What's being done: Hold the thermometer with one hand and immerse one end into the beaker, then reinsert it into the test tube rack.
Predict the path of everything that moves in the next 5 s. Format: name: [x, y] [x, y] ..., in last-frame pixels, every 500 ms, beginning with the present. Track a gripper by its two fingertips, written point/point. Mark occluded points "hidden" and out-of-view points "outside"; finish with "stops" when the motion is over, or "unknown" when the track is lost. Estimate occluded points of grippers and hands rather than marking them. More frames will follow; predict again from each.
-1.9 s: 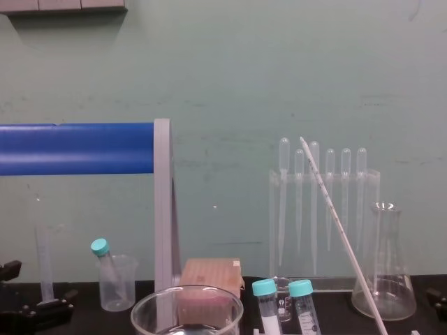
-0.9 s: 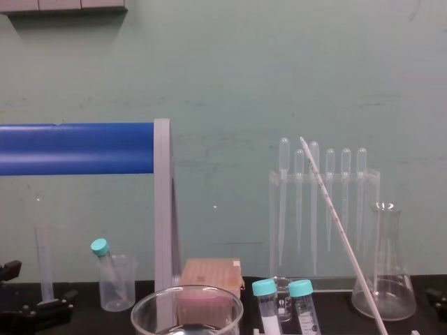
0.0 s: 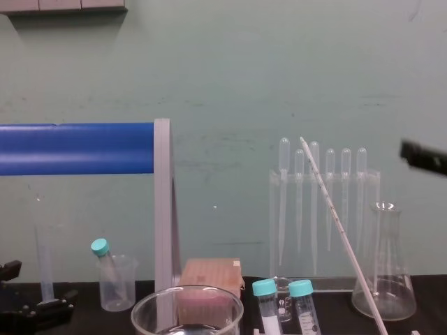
glass thermometer: [351, 255] [351, 255] [351, 255] [351, 255] [351, 255] [351, 255] [351, 255] [351, 255] [351, 255] [352, 246] [350, 184]
right gripper: [412, 156]/[403, 149] [342, 131]/[347, 133] [300, 148]/[311, 152] [288, 178]/[300, 180] [285, 189]/[298, 190] [283, 192]/[297, 193] [288, 194]/[299, 194] [297, 193]/[304, 194] [307, 193]/[311, 193] [310, 177]/[313, 178] [315, 92]/[319, 93]

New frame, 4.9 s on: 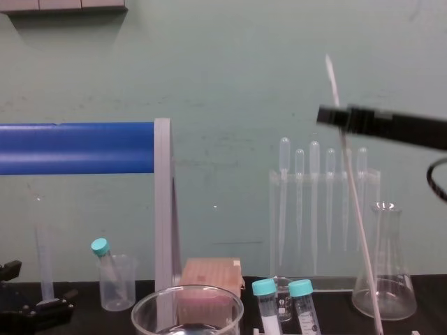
glass thermometer: [358, 208] [318, 89] [267, 112] [216, 134] [185, 158] [182, 182] [179, 203] [179, 210] stops
right gripper: [320, 114]/[323, 117] [296, 0]/[300, 0] [243, 11]/[246, 12] [189, 22]/[193, 24] [156, 46]/[160, 47] [153, 89]/[158, 88] [149, 123]/[155, 121] [148, 133]/[154, 130] [151, 134]/[156, 131] stops

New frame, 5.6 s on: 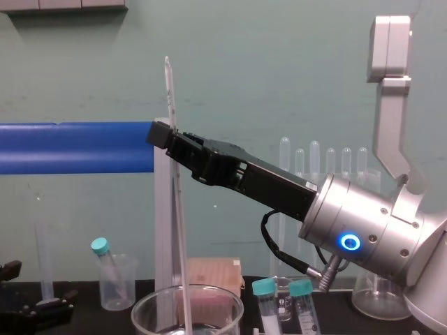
glass thermometer: [180, 212] [180, 212] [180, 212] [180, 212] [180, 212] [180, 212] [180, 206] [185, 177] [189, 147] [258, 109] [365, 85]
right gripper: [152, 134]/[157, 131] [152, 134]/[157, 131] [152, 134]/[157, 131] [152, 134]/[157, 131] [152, 134]/[157, 131] [152, 134]/[157, 131] [154, 126]/[159, 123] [164, 85]/[169, 84] [175, 44]/[180, 45] [247, 16]/[251, 17] [352, 2]/[356, 2]

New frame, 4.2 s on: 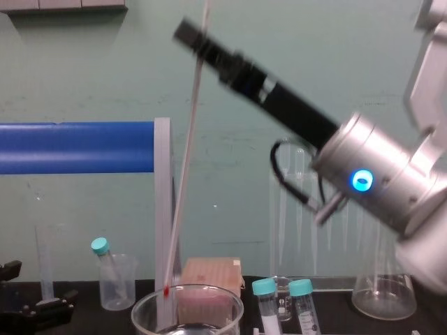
glass thermometer: [191, 135] [303, 91] [398, 109] [424, 148] [412, 172] [400, 197] [394, 215] [393, 229] [393, 232] [374, 242] [346, 255]
right gripper: [180, 28]/[184, 30] [292, 8]/[295, 9] [384, 6]/[387, 7] [407, 33]/[410, 34] [392, 72]/[396, 72] [378, 111]/[382, 109] [370, 139]/[374, 136] [367, 159]/[371, 156] [366, 164]/[370, 160] [362, 164]/[370, 160] [359, 164]/[378, 159]

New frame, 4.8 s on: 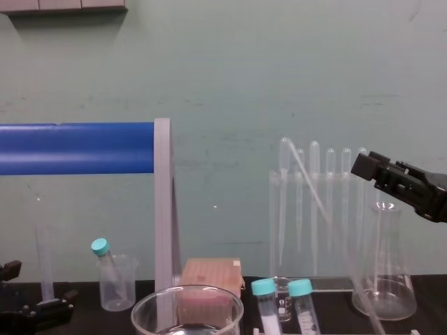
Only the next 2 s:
right gripper: [356, 165]/[371, 160] [364, 163]/[389, 157] [371, 161]/[407, 155] [411, 240]/[446, 234] [404, 267]/[446, 255]

